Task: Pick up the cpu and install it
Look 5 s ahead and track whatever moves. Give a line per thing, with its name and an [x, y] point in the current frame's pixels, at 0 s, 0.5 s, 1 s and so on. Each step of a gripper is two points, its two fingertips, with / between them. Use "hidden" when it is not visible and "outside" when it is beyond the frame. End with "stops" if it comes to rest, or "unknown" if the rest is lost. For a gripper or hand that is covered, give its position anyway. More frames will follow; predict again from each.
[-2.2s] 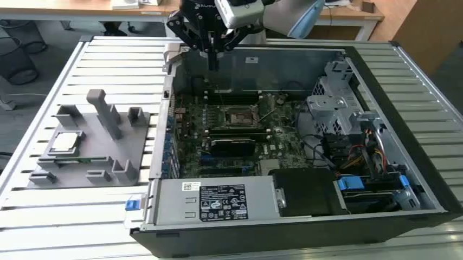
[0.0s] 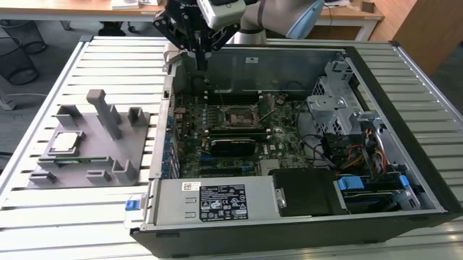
gripper: [203, 80]/[202, 80] [199, 80]/[198, 80] [195, 80]/[194, 80] [190, 80]/[190, 80] [187, 80]/[186, 80] [183, 80]/[183, 80] [179, 80]/[179, 80] [175, 80]/[174, 80] [170, 80]/[170, 80] [165, 80]/[165, 80] [161, 80]/[160, 80]

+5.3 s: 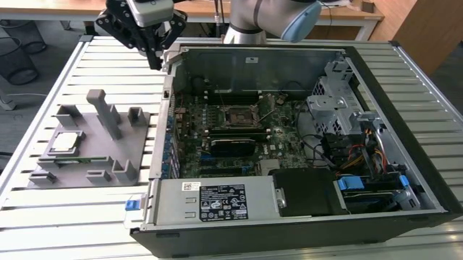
gripper: [158, 80]/[157, 80] [153, 80]/[153, 80] [148, 80]/[148, 80] [143, 80]/[143, 80] [138, 80]/[138, 80] [133, 80]/[133, 80] [129, 80]/[128, 80] [123, 80]/[123, 80] [118, 80]/[117, 80] [112, 80]/[112, 80] [107, 80]/[107, 80]

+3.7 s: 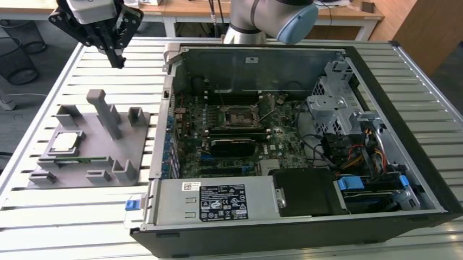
gripper: [121, 80]/[120, 80] [115, 80]/[115, 80] [110, 80]/[110, 80] [106, 80]/[105, 80] [101, 80]/[101, 80] [97, 80]/[97, 80] [93, 81]/[93, 81] [89, 81]/[89, 81] [84, 81]/[84, 81] [80, 81]/[80, 81] [76, 82]/[76, 82]

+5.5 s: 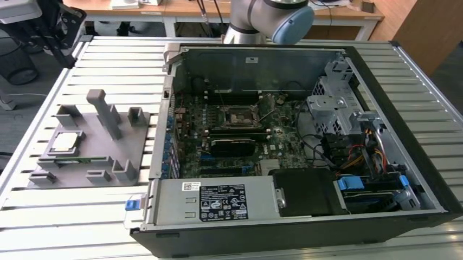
gripper: [73, 82]/[72, 82] [69, 82]/[69, 82] [65, 82]/[65, 82] [61, 83]/[61, 83] [58, 83]/[57, 83] [54, 83]/[54, 83] [49, 84]/[49, 84] [42, 84]/[42, 84] [35, 86]/[35, 86] [28, 88]/[28, 88] [23, 89]/[23, 89]

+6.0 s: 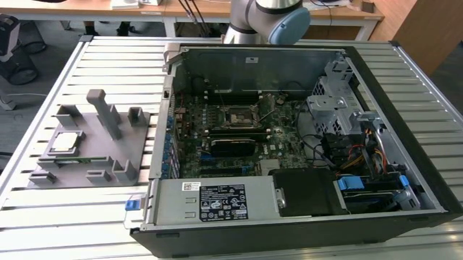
gripper: [17, 90]/[16, 90] [16, 90]/[16, 90] [16, 91]/[16, 91] [18, 94]/[17, 94] [19, 95]/[18, 95] [26, 97]/[14, 97] [33, 100]/[11, 100] [39, 103]/[7, 103] [45, 105]/[5, 105] [47, 108]/[7, 108] [49, 110]/[8, 111]

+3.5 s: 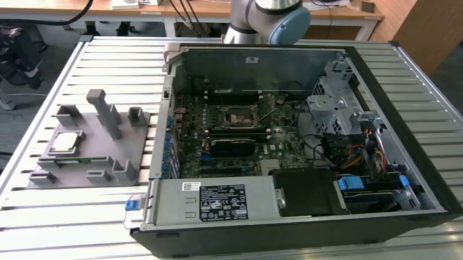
gripper: [39, 103]/[7, 103] [45, 105]/[5, 105] [47, 108]/[7, 108] [49, 110]/[8, 111] [50, 111]/[10, 112] [51, 112]/[11, 114] [52, 114]/[13, 115] [54, 116]/[15, 118] [56, 118]/[17, 120] [57, 121]/[19, 122] [59, 124]/[21, 126]

